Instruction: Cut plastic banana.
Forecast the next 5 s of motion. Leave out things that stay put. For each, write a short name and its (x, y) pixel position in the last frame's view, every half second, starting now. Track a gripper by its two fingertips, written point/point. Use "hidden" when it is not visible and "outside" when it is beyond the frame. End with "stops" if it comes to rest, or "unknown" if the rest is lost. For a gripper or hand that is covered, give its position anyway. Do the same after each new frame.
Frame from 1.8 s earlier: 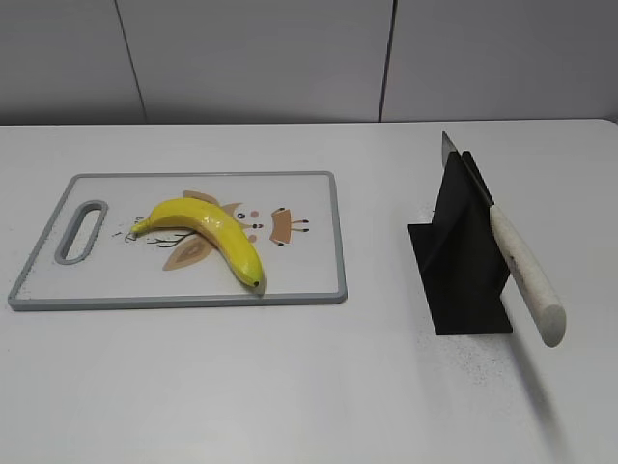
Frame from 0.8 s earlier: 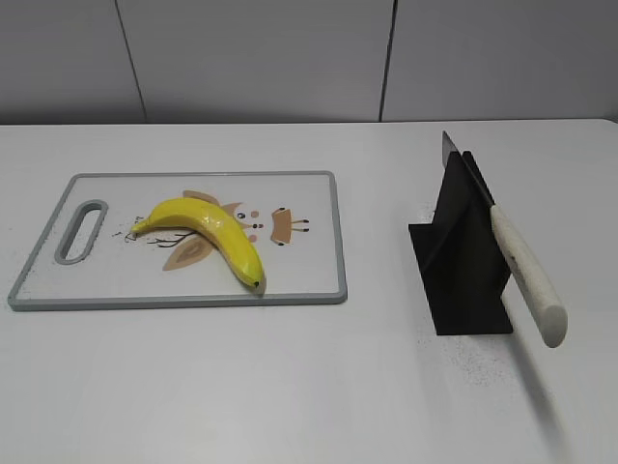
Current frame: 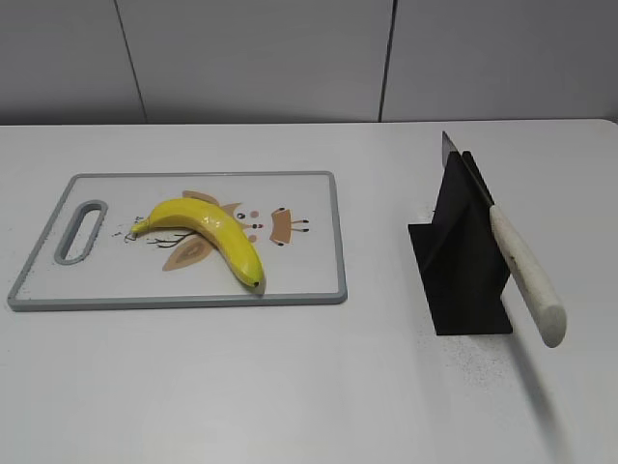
white-handled knife: (503, 236) (503, 236) (503, 236) (503, 235) (511, 227) (532, 206) (526, 138) (476, 98) (404, 102) (281, 90) (219, 126)
robot's left gripper: outside outside outside outside outside outside outside outside outside outside/(7, 104) (104, 76)/(114, 121)
robot's right gripper: outside outside (529, 277)/(587, 263) (489, 317)/(521, 312) (495, 311)/(515, 310) (530, 278)/(551, 278) (556, 199)/(577, 199) (572, 140)/(582, 127) (507, 110)/(507, 94) (373, 88)/(370, 75) (297, 123)/(293, 111)

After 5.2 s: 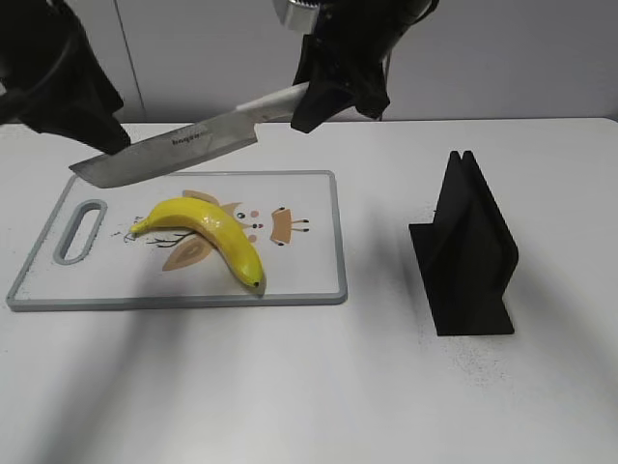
white-handled knife: (202, 139) (205, 144) (199, 149) (224, 162) (240, 189) (240, 187) (234, 147) (242, 130) (288, 104) (364, 71) (460, 101)
robot's left gripper: (109, 103)/(115, 146) (124, 146)/(128, 184) (134, 174)/(134, 175) (157, 179)/(157, 180) (182, 233)/(183, 234) (173, 219)/(173, 220) (149, 158)/(151, 167) (128, 75)/(154, 118) (4, 82)/(55, 100) outside outside
robot's right gripper: (297, 127)/(293, 115) (297, 126)/(293, 114) (285, 136)/(283, 124) (320, 149)/(316, 138) (324, 203)/(321, 193) (323, 195)/(319, 185) (324, 161)/(320, 151) (330, 155)/(326, 145) (352, 93)/(357, 85) (393, 56)/(406, 52) (481, 143)/(497, 139)

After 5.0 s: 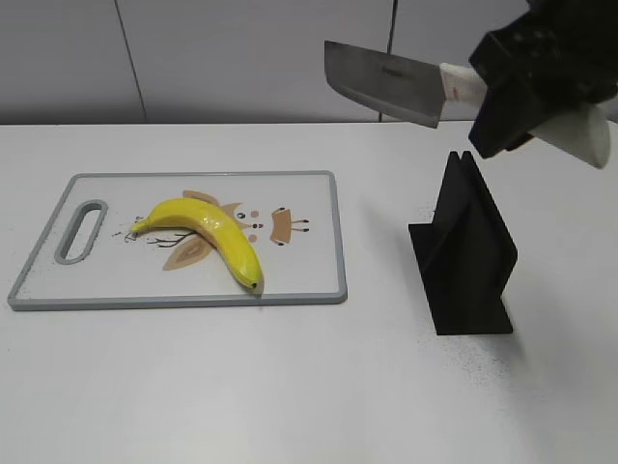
white-handled knife: (460, 101) (538, 149) (579, 156) (567, 178) (539, 209) (524, 230) (507, 246) stops
robot's right gripper: (481, 143)/(497, 139) (568, 227)/(587, 224) (603, 231)/outside (564, 224)/(585, 225) (543, 246)/(563, 246) (524, 271)/(544, 271) (496, 251)/(534, 251) (485, 269)/(546, 272) outside outside outside

